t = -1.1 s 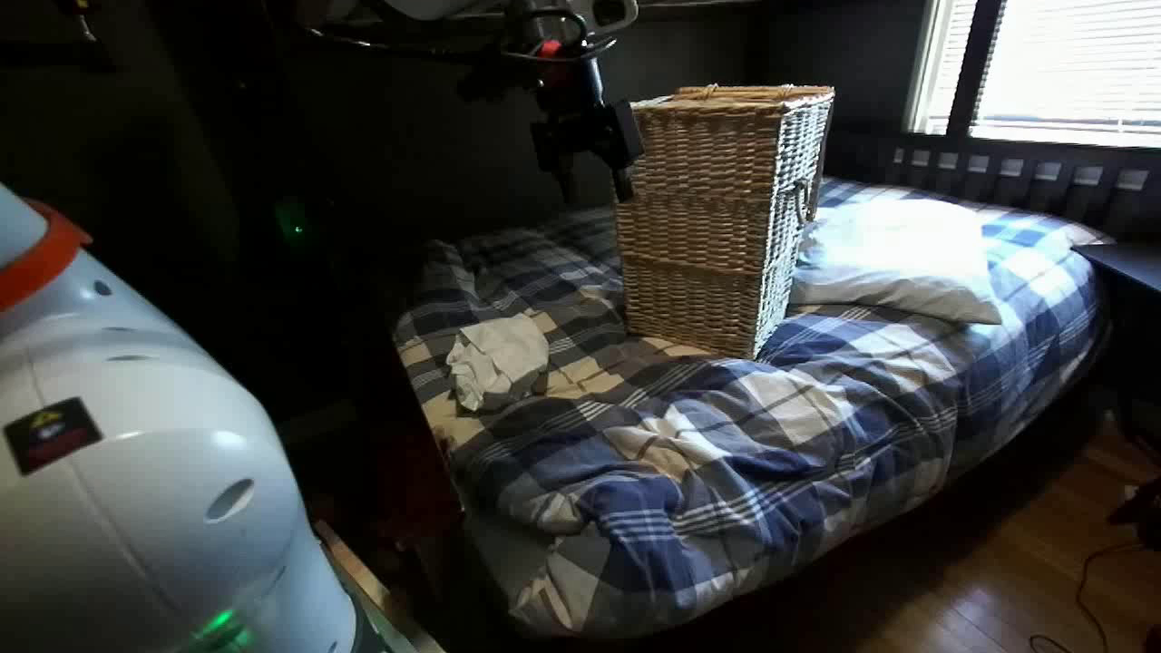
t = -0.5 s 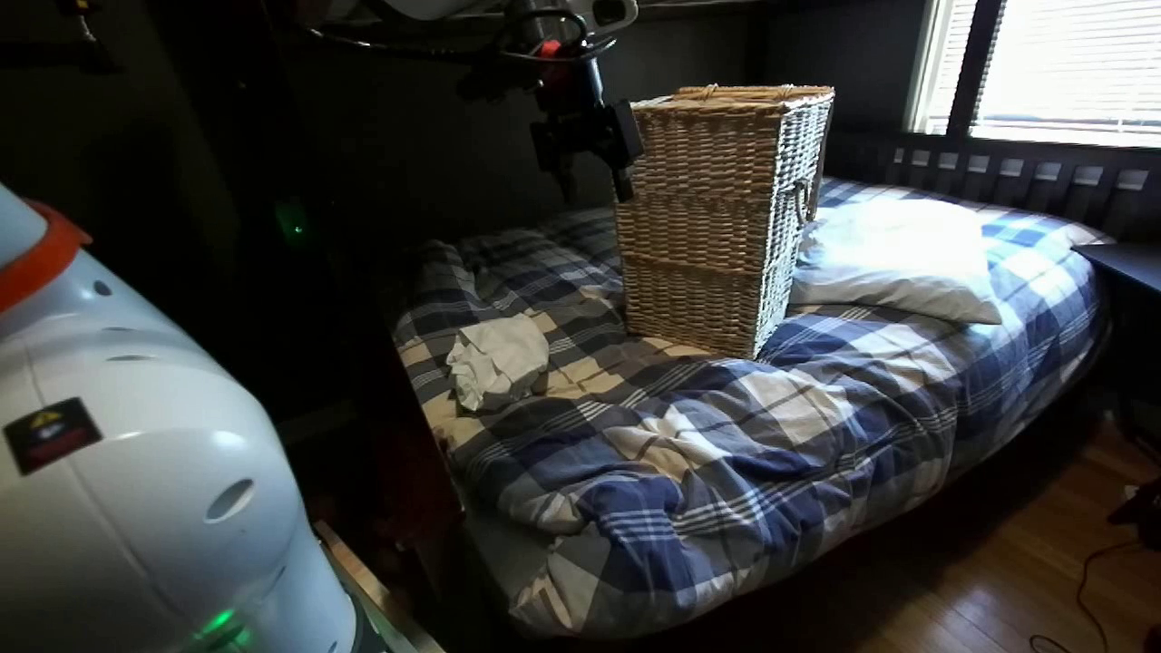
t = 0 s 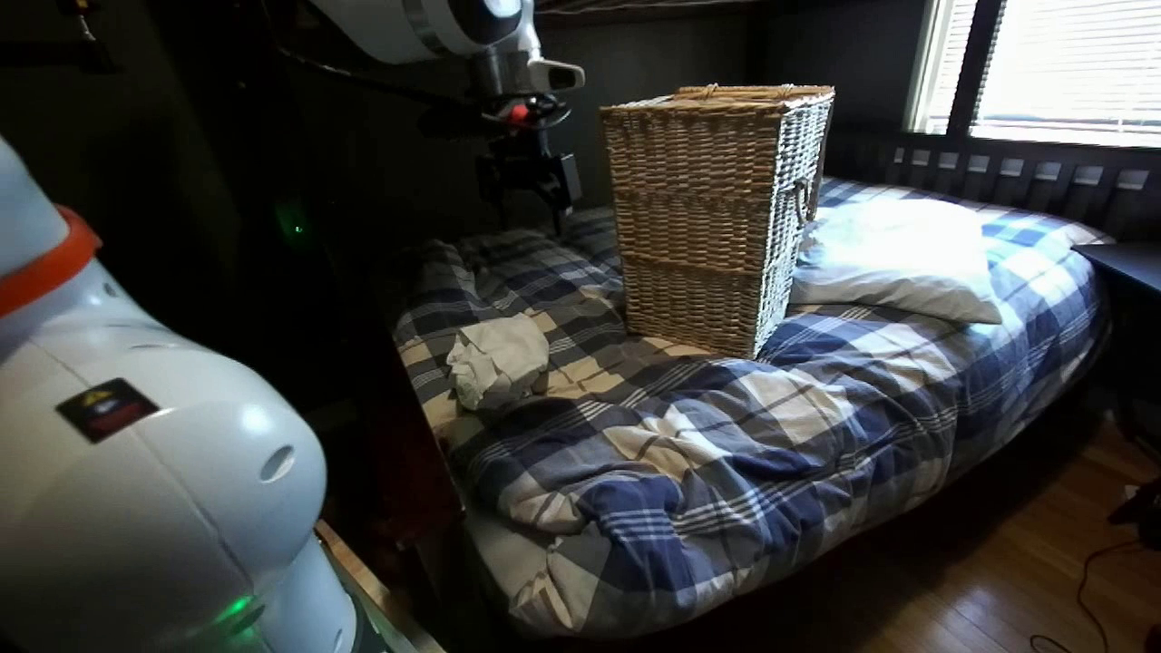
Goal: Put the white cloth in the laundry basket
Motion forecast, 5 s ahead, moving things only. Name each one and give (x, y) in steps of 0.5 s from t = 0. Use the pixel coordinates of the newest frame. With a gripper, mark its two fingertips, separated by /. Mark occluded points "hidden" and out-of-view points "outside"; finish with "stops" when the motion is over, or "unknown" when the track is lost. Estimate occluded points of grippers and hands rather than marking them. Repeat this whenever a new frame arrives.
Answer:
white cloth: (499, 361) (499, 361) (499, 361) (499, 361) (499, 361) (498, 361) (497, 364) (495, 367) (491, 362) (490, 335) (498, 287)
gripper: (566, 235)/(517, 231) (535, 294)/(488, 292) (537, 301)/(495, 296) (533, 306)/(492, 300) (532, 306)/(492, 300) (543, 322)/(504, 314) (539, 350)/(500, 341) (521, 368)/(491, 361) (503, 353)/(495, 351) (501, 324)/(498, 323) (506, 266)/(502, 266)

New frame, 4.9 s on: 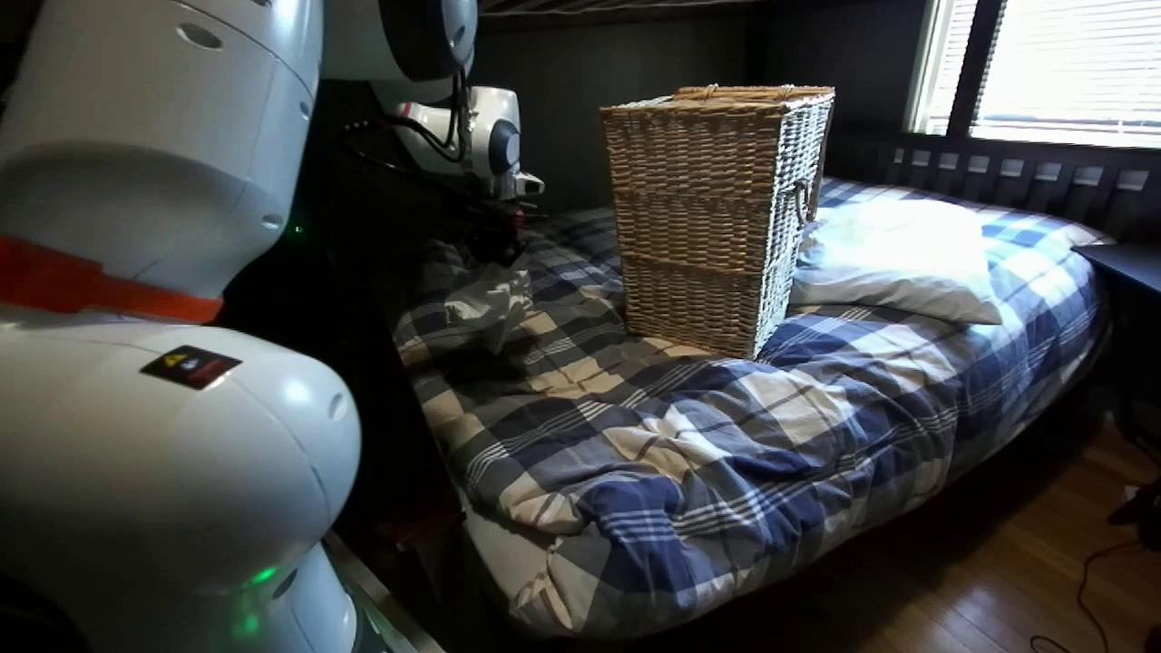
white cloth: (490, 303) (518, 244) (534, 203) (542, 176) (595, 89) (658, 46) (689, 35) hidden hidden hidden hidden
gripper: (502, 283)/(498, 282) (531, 217)/(527, 217) (541, 191)/(537, 191) (548, 161)/(544, 161) (599, 68)/(595, 69) (661, 3)/(657, 6) outside (702, 4)/(699, 7) (707, 36)/(703, 39) (708, 35)/(684, 56) (693, 27)/(657, 57)

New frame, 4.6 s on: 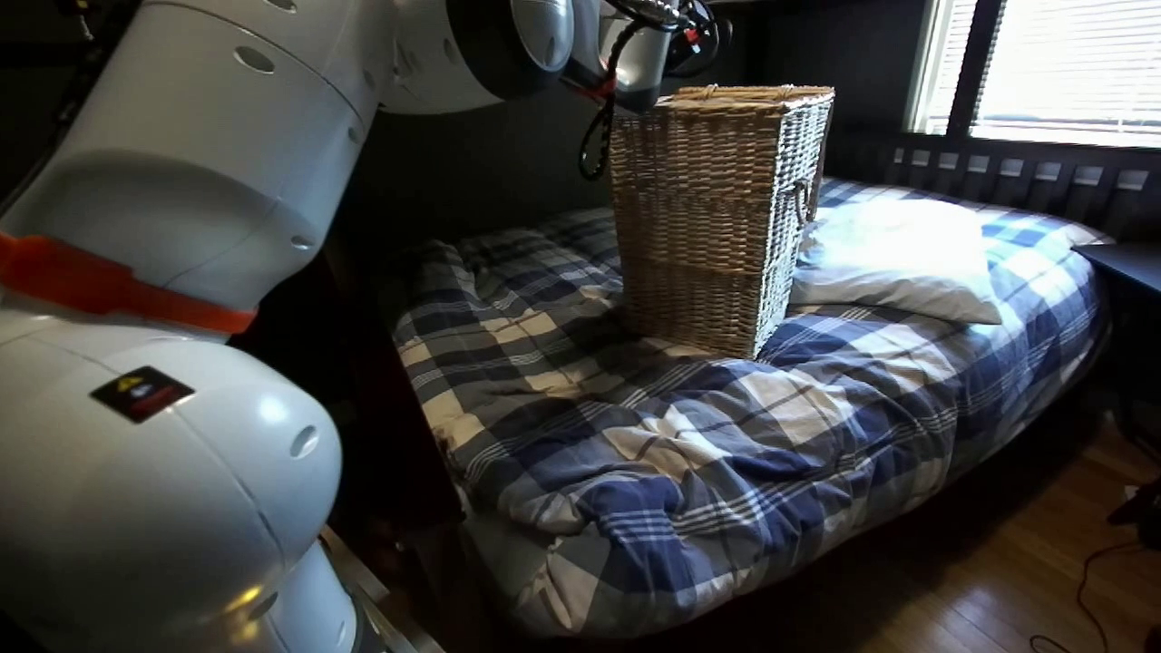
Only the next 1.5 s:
gripper: (706, 31)/(677, 55) (685, 25)/(649, 55) (653, 26)/(615, 61) (650, 99)/(601, 117)

